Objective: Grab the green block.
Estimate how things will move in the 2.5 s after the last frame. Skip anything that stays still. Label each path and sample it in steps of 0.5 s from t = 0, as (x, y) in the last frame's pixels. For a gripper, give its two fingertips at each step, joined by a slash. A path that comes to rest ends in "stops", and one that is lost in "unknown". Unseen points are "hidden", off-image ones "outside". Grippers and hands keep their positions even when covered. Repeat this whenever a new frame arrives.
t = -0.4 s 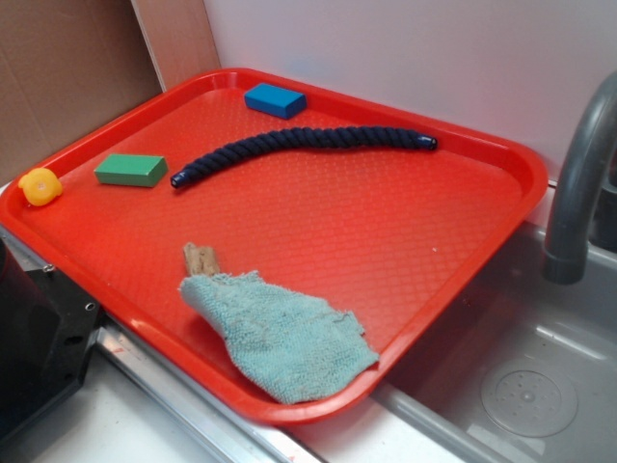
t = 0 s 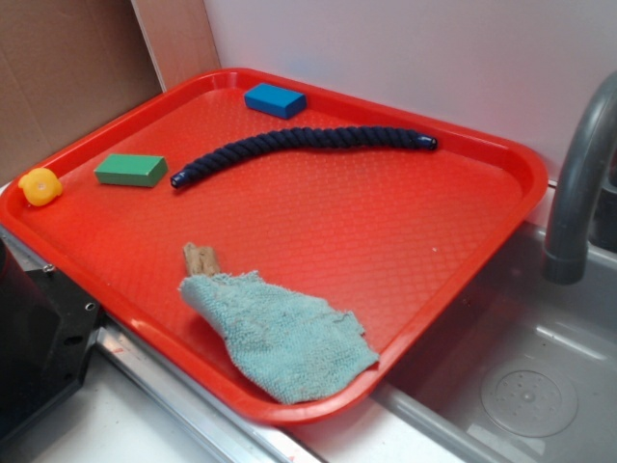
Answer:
green block: (131, 170) (131, 170) (131, 170) (128, 159) (123, 141) (119, 123)
robot's right gripper: outside (55, 69)/(115, 83) (54, 124)/(126, 115) (92, 163)/(155, 140) (126, 175)/(176, 153) (108, 144)/(161, 132)

